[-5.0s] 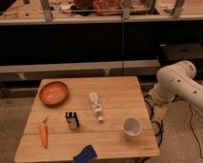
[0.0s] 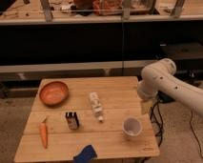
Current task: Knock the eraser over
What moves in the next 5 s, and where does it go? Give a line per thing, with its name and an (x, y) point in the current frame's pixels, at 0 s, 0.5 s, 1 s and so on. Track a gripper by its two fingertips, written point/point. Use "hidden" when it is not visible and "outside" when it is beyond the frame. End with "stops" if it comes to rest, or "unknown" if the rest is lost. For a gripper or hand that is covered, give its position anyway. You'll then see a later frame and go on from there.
robot's right gripper: (142, 111)/(133, 90) (140, 111)/(131, 90) (139, 110)/(129, 90) (138, 110)/(127, 90) (136, 110)/(125, 90) (134, 110)/(122, 90) (132, 109)/(119, 90) (130, 109)/(117, 91) (128, 109)/(114, 91) (124, 109)/(110, 91) (120, 109)/(105, 92)

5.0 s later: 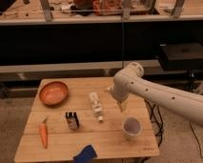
robot's right gripper: (120, 109)/(105, 92) (117, 109)/(101, 93) (113, 109)/(97, 94) (106, 110)/(89, 96) (103, 110)/(85, 97) (101, 110)/(83, 97) (100, 110)/(81, 98) (97, 110)/(79, 99) (96, 111)/(77, 99) (94, 111)/(76, 100) (93, 111)/(74, 100)

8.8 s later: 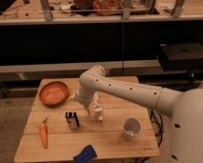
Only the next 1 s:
robot's right gripper: (86, 114)/(67, 102) (86, 114)/(67, 102) (81, 112)/(68, 106)

